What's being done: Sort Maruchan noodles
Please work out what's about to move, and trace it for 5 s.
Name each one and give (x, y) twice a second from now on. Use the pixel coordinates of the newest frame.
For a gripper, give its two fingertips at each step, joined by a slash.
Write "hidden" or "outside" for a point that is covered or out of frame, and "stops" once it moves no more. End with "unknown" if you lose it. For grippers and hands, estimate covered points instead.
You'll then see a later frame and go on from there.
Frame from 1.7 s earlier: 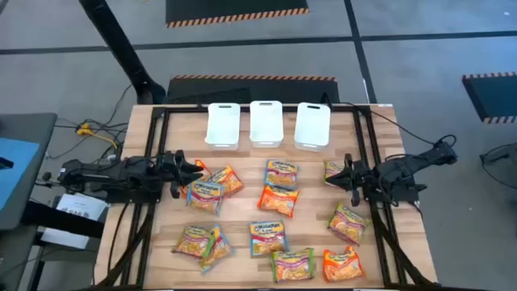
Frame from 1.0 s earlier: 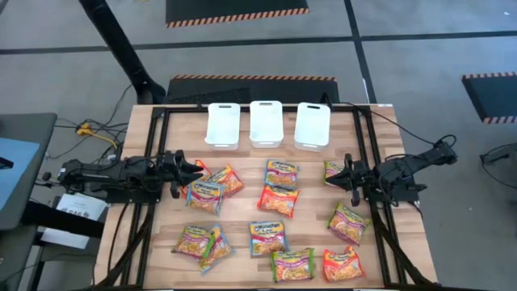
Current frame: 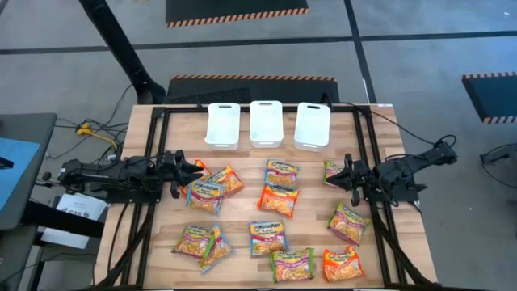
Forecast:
robot's right gripper: (326, 181)/(325, 179) (326, 181)/(325, 179) (326, 181)/(325, 179) (326, 181)/(325, 179) (326, 181)/(325, 179) (326, 181)/(325, 179) (326, 180)/(326, 178) (327, 177)/(326, 175) (330, 171)/(330, 169) (342, 161)/(342, 157) (357, 144)/(358, 134)

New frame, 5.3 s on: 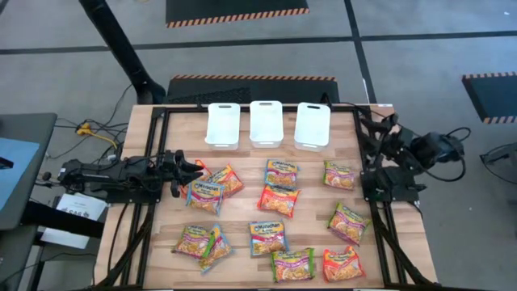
robot's right gripper: (355, 130)/(361, 118) (356, 115)/(364, 107) (333, 137)/(339, 128) (312, 178)/(313, 166) (300, 205)/(299, 194) (296, 228)/(293, 216) (296, 242)/(295, 230) (296, 249)/(294, 237) (295, 257)/(293, 245) (296, 262)/(294, 252) (294, 263)/(293, 260)

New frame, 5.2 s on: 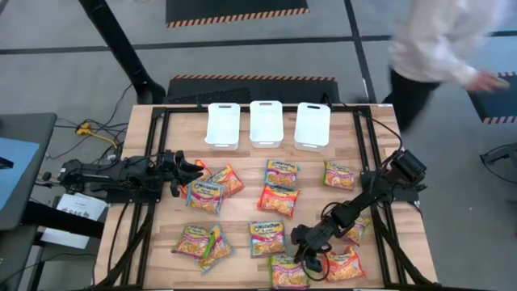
green Maruchan noodle packet: (290, 272) (295, 272) (299, 260) (292, 231) (284, 194) (286, 136) (302, 109) (310, 103) (312, 109) stops
robot's right gripper: (295, 263)/(295, 263) (300, 263)/(300, 263) (304, 249)/(304, 249) (302, 228)/(302, 228) (290, 184)/(290, 184) (295, 131)/(295, 130) (311, 104)/(311, 104) (320, 100)/(320, 99) (318, 106)/(318, 106) (315, 108)/(316, 108) (317, 106)/(318, 103)

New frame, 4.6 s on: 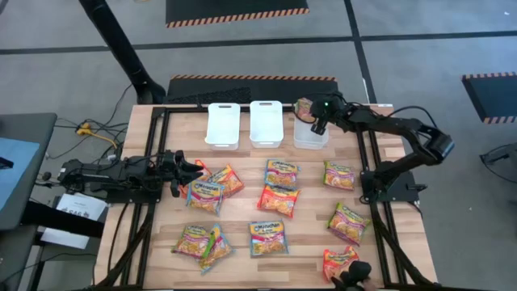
robot's left gripper: (204, 169)/(204, 174) (204, 169)/(204, 174) (204, 169)/(204, 173) (203, 166)/(204, 171) (202, 160)/(203, 166) (196, 148)/(198, 156) (184, 144)/(186, 153) (177, 139)/(178, 149) (184, 145)/(185, 153) (202, 152)/(205, 159) (208, 162)/(210, 168)
robot's right gripper: (316, 108)/(317, 107) (316, 106)/(318, 102) (314, 102)/(317, 97) (311, 103)/(315, 96) (305, 102)/(309, 95) (301, 101)/(304, 95) (293, 94)/(299, 88) (289, 91)/(295, 85) (280, 96)/(285, 89) (277, 102)/(282, 94) (277, 110)/(282, 102)

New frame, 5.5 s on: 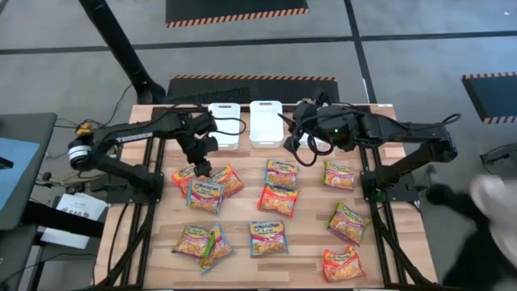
blue Maruchan noodle packet: (205, 196) (205, 196) (205, 196) (205, 197) (205, 197) (203, 198) (203, 201) (206, 203) (218, 194) (231, 183) (241, 175)
robot's left gripper: (208, 171)/(210, 176) (207, 174)/(210, 180) (207, 179)/(209, 185) (207, 180)/(209, 186) (209, 182)/(210, 189) (206, 185)/(207, 192) (206, 191)/(206, 192) (209, 193)/(209, 193) (221, 184)/(221, 184) (233, 170)/(233, 170) (239, 160)/(239, 160)
robot's right gripper: (278, 115)/(283, 106) (279, 116)/(284, 108) (279, 116)/(284, 108) (280, 116)/(284, 108) (280, 116)/(284, 108) (280, 116)/(285, 108) (280, 116)/(285, 108) (279, 115)/(284, 107) (277, 117)/(282, 109) (275, 126)/(281, 120) (277, 148)/(284, 141)

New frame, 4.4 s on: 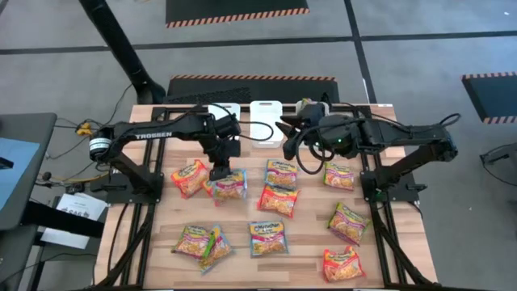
blue Maruchan noodle packet: (229, 184) (239, 176) (249, 168) (262, 159) (269, 155) (271, 153) (271, 151) (274, 141) (276, 130) (274, 119) (266, 110)
robot's left gripper: (231, 172)/(231, 172) (238, 161)/(238, 161) (246, 156)/(246, 156) (260, 146)/(260, 146) (265, 142)/(265, 142) (269, 140)/(269, 140) (269, 135)/(269, 136) (271, 132)/(271, 138) (259, 109)/(261, 116) (245, 95)/(247, 101) (227, 87)/(230, 91)
robot's right gripper: (276, 123)/(281, 117) (277, 141)/(284, 135) (276, 157)/(283, 152) (275, 149)/(281, 142) (274, 148)/(280, 141) (275, 146)/(279, 141) (276, 143)/(277, 142) (276, 143)/(276, 143) (280, 132)/(281, 132) (282, 104)/(282, 104) (268, 101)/(269, 100)

